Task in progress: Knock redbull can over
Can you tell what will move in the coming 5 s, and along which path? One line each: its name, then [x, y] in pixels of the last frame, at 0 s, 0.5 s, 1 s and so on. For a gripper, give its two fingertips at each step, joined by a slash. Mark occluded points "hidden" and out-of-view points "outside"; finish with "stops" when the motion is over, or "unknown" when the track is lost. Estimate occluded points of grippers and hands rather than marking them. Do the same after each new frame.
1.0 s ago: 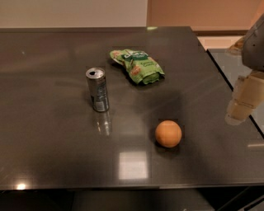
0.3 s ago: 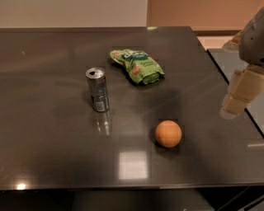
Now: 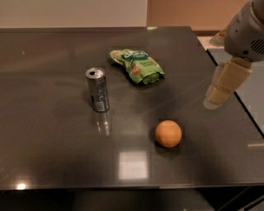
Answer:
slim silver Red Bull can: [98, 89] [98, 89] [98, 89] [98, 89] [98, 89] [98, 89] [98, 89] [99, 86] [101, 82] [112, 80] [124, 81]
robot gripper: [210, 105]/[212, 42] [178, 98]/[183, 40] [149, 98]/[156, 44] [123, 102]/[131, 51] [106, 101]/[116, 54] [96, 98]/[108, 57] [92, 95]/[104, 61] [95, 87]/[101, 68] [98, 82]/[103, 68] [110, 83]/[111, 67] [123, 88]/[120, 70]

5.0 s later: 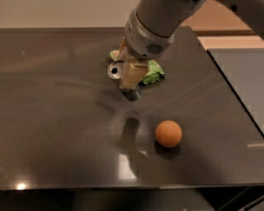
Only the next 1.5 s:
slim silver Red Bull can: [124, 81] [125, 88] [126, 93] [127, 95]
robot gripper: [123, 88]/[120, 70] [125, 95]/[117, 76] [127, 100]/[117, 80] [127, 102]/[116, 82]

